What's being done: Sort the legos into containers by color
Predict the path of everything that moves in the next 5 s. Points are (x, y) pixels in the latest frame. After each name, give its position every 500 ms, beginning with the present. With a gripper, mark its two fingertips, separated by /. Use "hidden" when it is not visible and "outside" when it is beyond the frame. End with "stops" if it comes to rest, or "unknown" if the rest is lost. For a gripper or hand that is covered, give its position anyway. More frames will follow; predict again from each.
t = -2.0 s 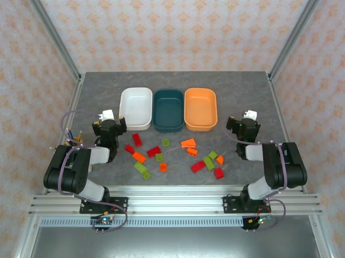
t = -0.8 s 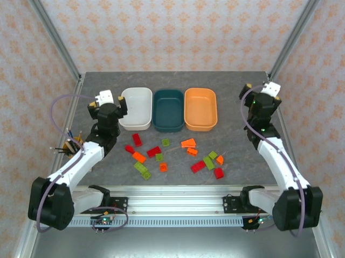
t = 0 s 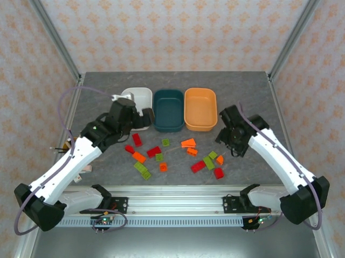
orange sloped brick: (219, 160) (220, 160) (220, 161) (220, 162) (203, 145) (186, 128) (169, 112) stops
robot's left gripper: (128, 116)/(149, 112) (157, 140)/(175, 143) (160, 140)/(178, 142) (160, 140)/(178, 143) (163, 133)/(181, 135) (154, 113)/(172, 109) (139, 117)/(156, 110) (134, 121)/(151, 113) (126, 137)/(142, 129) (131, 174)/(145, 166) (141, 178)/(152, 170)
robot's right gripper: (222, 141)/(236, 150) (219, 156)/(229, 164) (217, 158)/(225, 164) (218, 161)/(225, 166) (220, 139)/(225, 142) (199, 113)/(204, 115) (169, 111)/(174, 112) (164, 113)/(173, 116) (164, 95)/(176, 97) (179, 158)/(189, 153) (179, 160)/(189, 155)

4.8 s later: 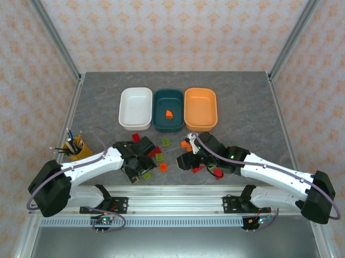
small green square brick: (146, 175) (146, 175) (143, 169) (134, 124) (136, 111) (137, 113) (137, 113) (137, 113) (137, 113) (137, 113) hidden
short red brick: (218, 173) (218, 173) (218, 173) (218, 173) (218, 173) (218, 173) (218, 173) (218, 173) (218, 173) (218, 170) (208, 133)
robot's left gripper: (139, 178)/(152, 169) (143, 178)/(150, 173) (145, 168)/(150, 164) (131, 123)/(136, 119) (133, 110)/(138, 107) (133, 115)/(141, 113) (127, 99)/(141, 93) (143, 144)/(160, 143) (146, 151)/(162, 151) (151, 153)/(167, 153) (154, 129)/(170, 125)
robot's right gripper: (179, 160)/(188, 155) (179, 159)/(189, 154) (181, 155)/(191, 151) (168, 117)/(184, 115) (168, 102)/(186, 106) (177, 114)/(196, 119) (197, 130)/(217, 134) (212, 170)/(230, 172) (213, 173)/(224, 174) (216, 172)/(222, 173) (207, 122)/(213, 124)

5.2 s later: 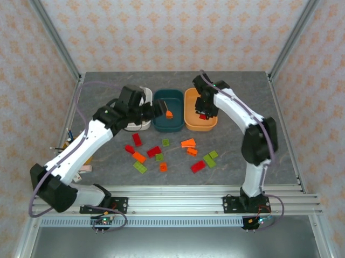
long orange brick: (139, 157) (139, 157) (139, 157) (139, 157) (139, 157) (139, 157) (139, 158) (140, 153) (153, 123) (166, 115) (163, 121)
robot's left gripper: (149, 115)/(164, 108) (142, 112)/(156, 103) (130, 120)/(146, 112) (119, 145)/(134, 138) (126, 163)/(137, 155) (131, 162)/(140, 153) (132, 161)/(138, 155) (135, 157)/(139, 153) (148, 117)/(153, 113) (161, 112)/(166, 111) (158, 119)/(165, 117)
robot's right gripper: (202, 113)/(207, 114) (195, 111)/(203, 113) (194, 94)/(205, 97) (182, 144)/(193, 142) (168, 146)/(180, 142) (165, 146)/(177, 142) (165, 146)/(177, 142) (167, 145)/(179, 141) (184, 115)/(200, 117) (189, 109)/(204, 113) (189, 113)/(205, 118)

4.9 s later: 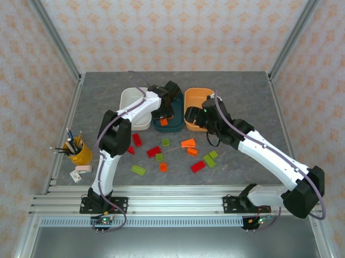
long red brick: (198, 167) (198, 167) (198, 167) (198, 165) (199, 163) (200, 150) (203, 129) (204, 121) stops
robot's left gripper: (158, 118)/(165, 116) (157, 117)/(167, 115) (144, 112)/(160, 107) (134, 140)/(149, 137) (133, 142)/(148, 138) (141, 131)/(156, 127) (153, 112)/(168, 107) (141, 131)/(156, 125) (127, 172)/(136, 160) (134, 173)/(140, 162) (136, 173)/(139, 167)
robot's right gripper: (189, 112)/(205, 117) (192, 120)/(208, 125) (200, 153)/(211, 160) (195, 162)/(203, 171) (197, 166)/(201, 170) (203, 119)/(208, 123) (204, 119)/(208, 120) (200, 113)/(210, 117) (170, 148)/(181, 143) (169, 152)/(179, 147) (169, 152)/(180, 147)

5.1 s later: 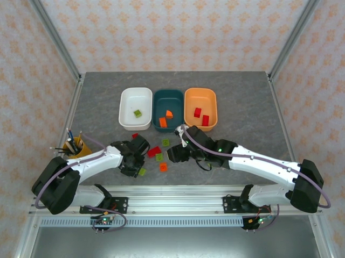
long green brick: (139, 170) (138, 162) (135, 129) (134, 115) (132, 118) (131, 121) stops
robot's left gripper: (136, 173)/(139, 167) (136, 170)/(139, 165) (129, 127)/(133, 122) (131, 114)/(135, 112) (129, 119)/(133, 117) (126, 110)/(136, 106) (100, 122)/(114, 113) (86, 163)/(98, 152) (85, 165)/(98, 154) (88, 164)/(100, 153) (121, 139)/(133, 132)
robot's right gripper: (169, 152)/(180, 147) (170, 152)/(180, 147) (167, 126)/(180, 123) (162, 113)/(178, 113) (163, 116)/(179, 117) (165, 119)/(180, 119) (137, 137)/(151, 133) (124, 150)/(133, 144) (126, 151)/(133, 146) (127, 147)/(131, 145) (185, 96)/(189, 97)

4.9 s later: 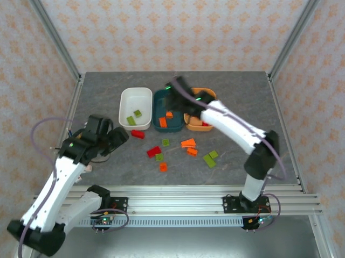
small orange square brick: (163, 167) (163, 167) (163, 167) (163, 167) hidden hidden hidden hidden (170, 114) hidden hidden
robot's left gripper: (113, 145)/(125, 136) (146, 119)/(159, 112) (147, 119)/(159, 112) (149, 138)/(163, 135) (153, 164)/(168, 161) (157, 170)/(168, 168) (160, 164)/(166, 163) (159, 112)/(165, 110) (168, 114)/(173, 113) (168, 122)/(176, 121) (158, 115)/(171, 113)
robot's right gripper: (167, 103)/(171, 103) (192, 113)/(196, 113) (192, 118)/(199, 120) (191, 110)/(202, 112) (193, 151)/(210, 152) (197, 155)/(213, 157) (198, 155)/(213, 157) (191, 122)/(207, 124) (191, 108)/(207, 113) (191, 112)/(207, 118) (179, 126)/(195, 126)

